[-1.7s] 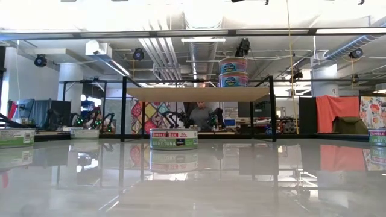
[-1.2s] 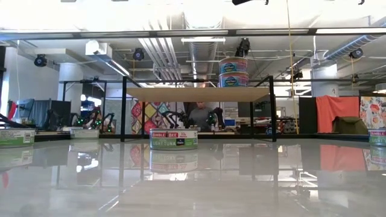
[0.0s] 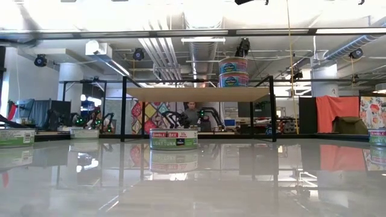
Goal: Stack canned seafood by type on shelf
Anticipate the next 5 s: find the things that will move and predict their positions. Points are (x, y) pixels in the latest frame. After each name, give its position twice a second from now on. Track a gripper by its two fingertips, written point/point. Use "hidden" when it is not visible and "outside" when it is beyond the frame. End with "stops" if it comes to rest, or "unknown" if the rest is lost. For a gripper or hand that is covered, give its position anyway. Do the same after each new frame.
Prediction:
blue and pink salmon can: hidden hidden (136, 139) (136, 139) (137, 140) (132, 140) (132, 140) (128, 136) (134, 140) (134, 140) (131, 140)
robot's left gripper: outside (94, 111)/(94, 111) (68, 93)/(68, 93) (115, 140)/(115, 140) (108, 138)/(108, 138) (81, 141)/(81, 141) (102, 134)/(102, 134) (93, 130)/(93, 130) (70, 118)/(70, 118) (62, 129)/(62, 129) (72, 132)/(72, 132)
robot's right gripper: outside/(237, 3) (245, 13)/(232, 31) (262, 97)/(243, 97) (204, 133)/(214, 123) (183, 123)/(200, 117) (201, 128)/(211, 117) (187, 103)/(203, 107) (171, 122)/(192, 116) (205, 113)/(208, 107) (189, 122)/(197, 120) (162, 116)/(179, 121)

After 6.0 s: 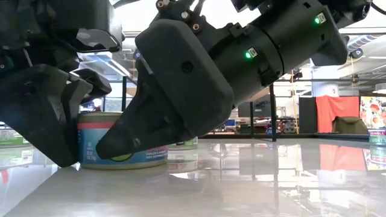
blue and pink salmon can: (123, 140) (172, 55) (206, 12) (218, 33) (229, 53) (230, 62) (230, 70) (230, 75) stops
robot's left gripper: (85, 162)/(85, 162) (44, 85)/(44, 85) outside (170, 9)/(170, 9) (176, 34)/(176, 34) (186, 46)/(186, 46) (191, 51)/(191, 51) (215, 56)/(215, 56) (227, 64)/(227, 64) (231, 67)/(231, 67) (231, 68)/(231, 68)
robot's right gripper: (107, 148)/(142, 141) (158, 74)/(171, 86) outside/(211, 13) (220, 37)/(227, 46) (224, 54)/(228, 60) (226, 72)/(230, 75) (226, 71)/(229, 75) (229, 73)/(230, 78) (229, 76)/(230, 80) stops

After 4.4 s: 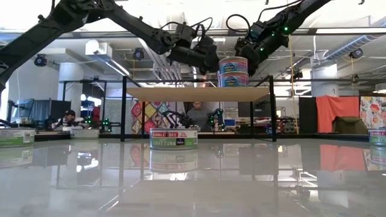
robot's left gripper: (231, 67)/(231, 67) (231, 68)/(231, 68) (230, 68)/(230, 68) (231, 66)/(231, 66) (230, 68)/(230, 68) (230, 64)/(230, 64) (231, 66)/(231, 66) (229, 71)/(229, 71) (228, 72)/(228, 72) (228, 65)/(228, 65) (222, 65)/(222, 65)
robot's right gripper: (229, 76)/(230, 81) (228, 75)/(230, 82) (227, 75)/(230, 81) (226, 73)/(229, 79) (228, 73)/(230, 80) (225, 71)/(228, 78) (226, 73)/(228, 79) (229, 75)/(230, 81) (232, 74)/(233, 80) (237, 71)/(240, 76) (244, 71)/(248, 73)

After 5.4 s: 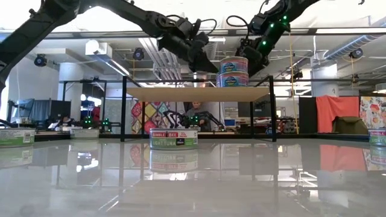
robot's left gripper: (217, 70)/(217, 70) (216, 72)/(216, 72) (216, 71)/(216, 71) (215, 71)/(215, 71) (214, 72)/(214, 72) (215, 72)/(215, 72) (214, 73)/(214, 73) (206, 67)/(206, 67) (188, 49)/(188, 49) (149, 49)/(149, 49) (75, 53)/(75, 53)
robot's right gripper: (240, 77)/(246, 78) (238, 80)/(245, 82) (238, 79)/(244, 81) (240, 75)/(245, 78) (239, 75)/(245, 78) (238, 75)/(243, 77) (239, 76)/(244, 78) (239, 71)/(244, 74) (250, 54)/(252, 59) outside/(244, 18) outside/(250, 19)

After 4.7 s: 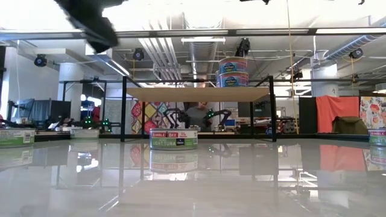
blue and pink salmon can: hidden hidden hidden hidden (384, 136) (299, 138) (277, 138) (253, 139) (240, 139) stops
robot's left gripper: (117, 45)/(117, 45) (62, 46)/(62, 46) (47, 74)/(47, 74) (62, 90)/(62, 90) (37, 83)/(37, 83) (63, 59)/(63, 59) (119, 85)/(118, 84) (136, 123)/(135, 122) (129, 137)/(127, 137) (147, 129)/(146, 128) (171, 123)/(171, 122)
robot's right gripper: outside/(239, 0) (275, 43)/(287, 59) (353, 107)/(361, 102) outside outside (292, 76)/(292, 76) (303, 67)/(303, 67) (305, 124)/(305, 124) (303, 115)/(299, 117) (301, 144)/(293, 148) (274, 145)/(262, 142)

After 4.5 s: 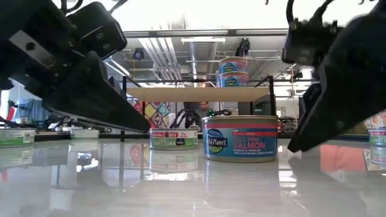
blue and pink salmon can: (240, 139) (240, 139) (230, 139) (213, 139) (205, 133) (203, 63) (208, 19) (221, 21) (227, 37) (229, 44) (230, 47)
robot's left gripper: (147, 129)/(146, 128) (171, 123)/(171, 122) (176, 125)/(176, 124) (174, 132)/(174, 131) (171, 136)/(171, 136) (129, 99)/(127, 98) (140, 64)/(139, 62) (172, 77)/(172, 76) (189, 53)/(189, 53) (191, 48)/(191, 48) (192, 45)/(192, 45)
robot's right gripper: (301, 144)/(293, 148) (274, 145)/(262, 142) (235, 156)/(234, 151) (209, 148)/(214, 142) (194, 135)/(204, 136) (190, 73)/(201, 96) outside/(203, 22) (221, 22)/(218, 33) (227, 39)/(223, 49) (231, 48)/(225, 57) (232, 49)/(226, 58)

